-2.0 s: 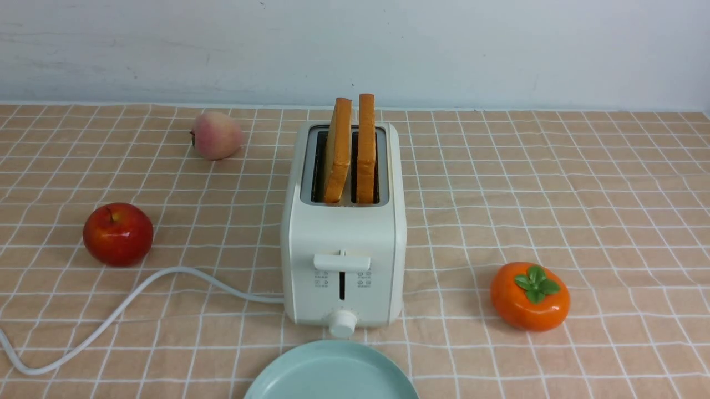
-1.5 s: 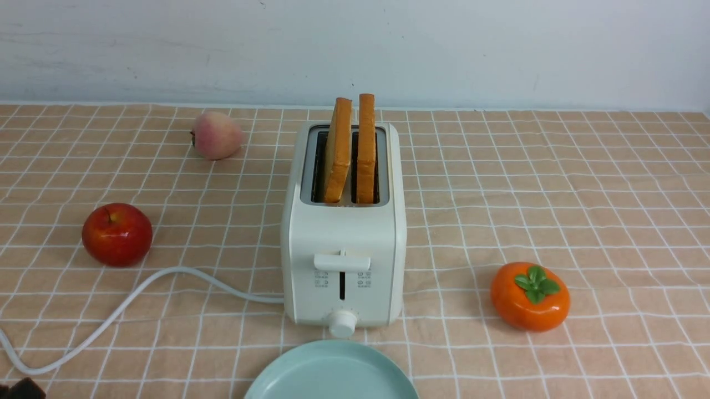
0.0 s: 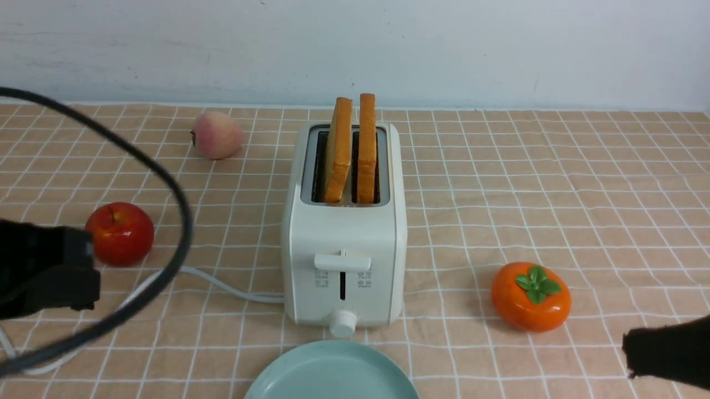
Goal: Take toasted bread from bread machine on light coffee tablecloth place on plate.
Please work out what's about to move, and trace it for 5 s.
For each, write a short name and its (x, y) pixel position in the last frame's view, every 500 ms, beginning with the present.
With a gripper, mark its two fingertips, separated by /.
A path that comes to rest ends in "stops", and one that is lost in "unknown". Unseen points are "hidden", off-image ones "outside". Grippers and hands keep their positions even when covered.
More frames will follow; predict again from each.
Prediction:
toasted bread slice: (337, 152) (337, 152) (334, 152) (325, 141) (310, 138) (303, 326) (353, 371) (340, 385) (330, 397) stops
robot's left gripper: (89, 283)/(89, 283) (291, 192)/(292, 192) (314, 180)/(362, 186) (329, 159)/(334, 160) (274, 61)/(282, 61) (263, 355)/(271, 355) outside outside (120, 393)/(134, 393) outside outside
robot's right gripper: (630, 344)/(630, 344) (615, 394)/(616, 394) (590, 377)/(591, 377) (588, 376)/(590, 376) (588, 376)/(591, 376) (591, 382)/(594, 381) (591, 382)/(594, 382) (588, 378)/(593, 377) (631, 239)/(640, 242) (436, 207)/(464, 209) (341, 146)/(394, 151)

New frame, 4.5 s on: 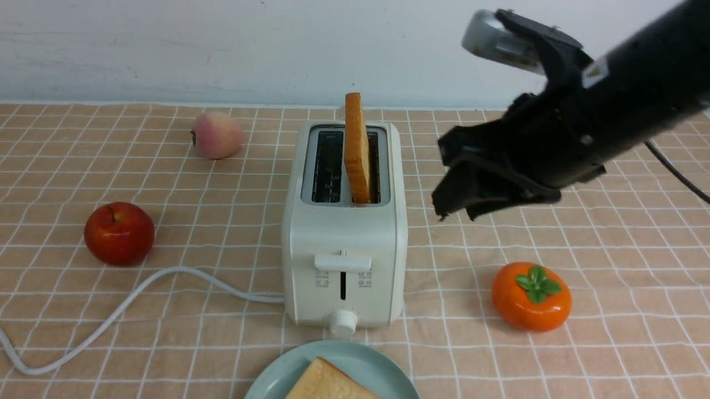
toasted bread slice: (356, 150) (356, 150) (383, 109) (376, 186) (334, 360) (323, 387) (348, 398) stops
robot's left gripper: outside outside outside outside outside outside outside outside outside stops
robot's right gripper: (436, 207)/(464, 209) (341, 146)/(394, 151) (368, 153)/(378, 152) (481, 55)/(495, 53) (374, 397)/(383, 393) outside (396, 386)/(440, 365) (599, 220)/(599, 219) outside outside outside

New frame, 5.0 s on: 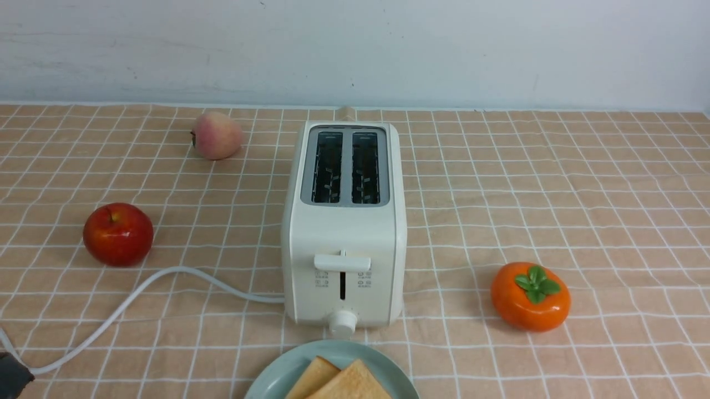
robot's left gripper: (0, 368)/(0, 368) outside outside stops

